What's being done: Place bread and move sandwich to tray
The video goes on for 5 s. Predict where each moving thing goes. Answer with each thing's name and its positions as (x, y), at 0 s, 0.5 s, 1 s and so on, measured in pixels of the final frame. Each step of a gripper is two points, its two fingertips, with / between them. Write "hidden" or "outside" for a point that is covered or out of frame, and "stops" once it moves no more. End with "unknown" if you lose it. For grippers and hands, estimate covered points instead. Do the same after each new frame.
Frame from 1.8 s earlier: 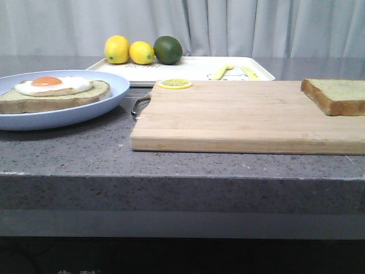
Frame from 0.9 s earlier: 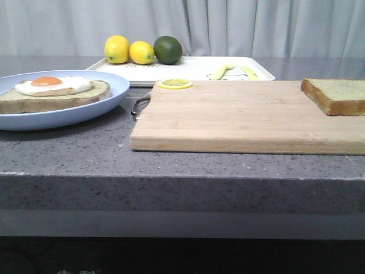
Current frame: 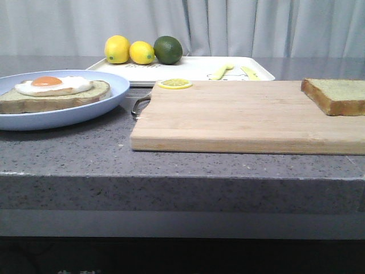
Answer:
plain bread slice: (338, 97) (338, 97) (338, 97) (338, 97) (338, 97) (338, 97) (338, 97) (336, 97) (341, 78) (234, 15) (46, 3)

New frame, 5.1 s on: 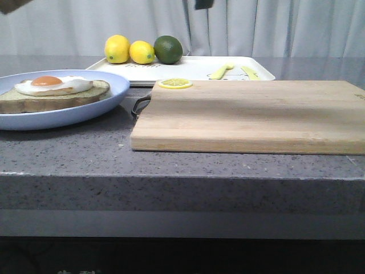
plain bread slice: (11, 3) (39, 52) (44, 70) (49, 71) (50, 73) stops
right gripper: outside (63, 27)/(77, 38) (68, 51)/(82, 66) (64, 43)/(85, 75) outside outside outside outside outside outside outside

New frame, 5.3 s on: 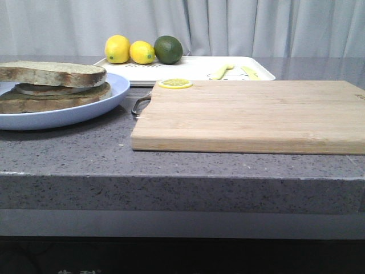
plain bread slice: (52, 74) (75, 48) (97, 22) (115, 24) (130, 43) (134, 47) stops
light blue plate: (58, 100) (78, 74) (98, 47) (116, 47) (130, 62) (131, 67) stops
bread slice with fried egg: (56, 96) (79, 70) (102, 44) (121, 44) (134, 59) (136, 62) stops
left gripper: outside outside (58, 30)/(47, 38) (71, 44)/(60, 50) (90, 61)/(78, 67) (94, 50)/(77, 64) outside outside outside outside outside

